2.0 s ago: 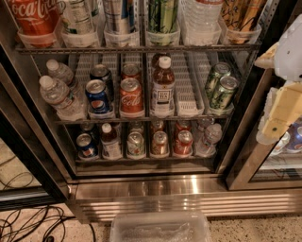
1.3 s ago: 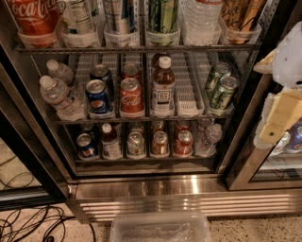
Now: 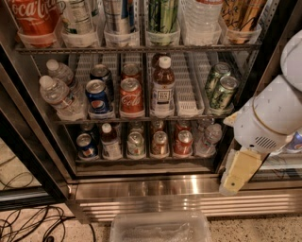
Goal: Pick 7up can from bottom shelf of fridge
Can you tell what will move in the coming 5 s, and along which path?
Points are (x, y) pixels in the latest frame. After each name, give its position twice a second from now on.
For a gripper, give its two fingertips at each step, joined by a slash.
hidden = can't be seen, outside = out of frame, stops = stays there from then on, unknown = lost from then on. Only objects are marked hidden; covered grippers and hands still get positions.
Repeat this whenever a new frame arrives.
robot gripper: (224, 121)/(226, 193) (209, 135)/(208, 207) (184, 156)/(176, 225) (168, 160)/(159, 227) (160, 161)/(151, 226) (160, 166)/(147, 231) (159, 171)/(143, 235) (164, 170)/(142, 227) (165, 159)/(138, 210) (164, 153)/(134, 199) (160, 156)/(129, 201)

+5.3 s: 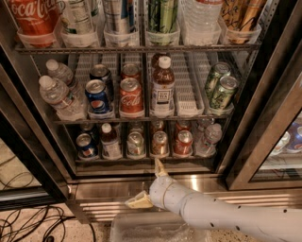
robot gripper: (157, 158)/(126, 203) (152, 159)/(118, 199) (153, 155)/(117, 184) (157, 152)/(121, 177) (158, 151)/(123, 174) (156, 150)/(122, 170) (153, 149)/(123, 166) (149, 148)/(124, 161) (146, 147)/(125, 158) (145, 146)/(125, 156) (147, 144)/(124, 156)

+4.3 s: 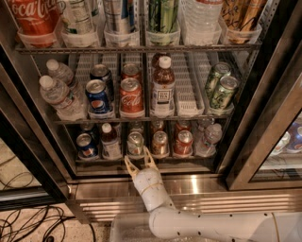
robot gripper: (145, 147)/(126, 156) (146, 145)/(124, 156) (148, 142)/(125, 153) (147, 140)/(125, 151) (147, 140)/(124, 149) (147, 139)/(124, 148) (147, 138)/(123, 146) (145, 138)/(124, 146) stops

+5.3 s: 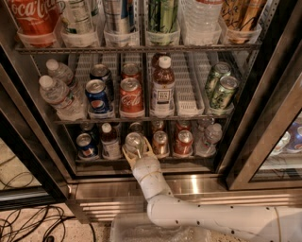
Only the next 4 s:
7up can: (135, 144) (140, 150) (149, 151) (144, 156) (144, 159) (149, 165) (151, 172) (146, 181) (140, 193)
7up can: (136, 134) (135, 142) stops
robot gripper: (144, 138)/(123, 147) (150, 143)/(129, 155) (158, 144)/(138, 156) (152, 149)/(133, 162) (152, 151)/(133, 164) (155, 156)/(138, 169) (154, 160)/(139, 177) (147, 168)/(135, 188) (141, 179)/(130, 203)

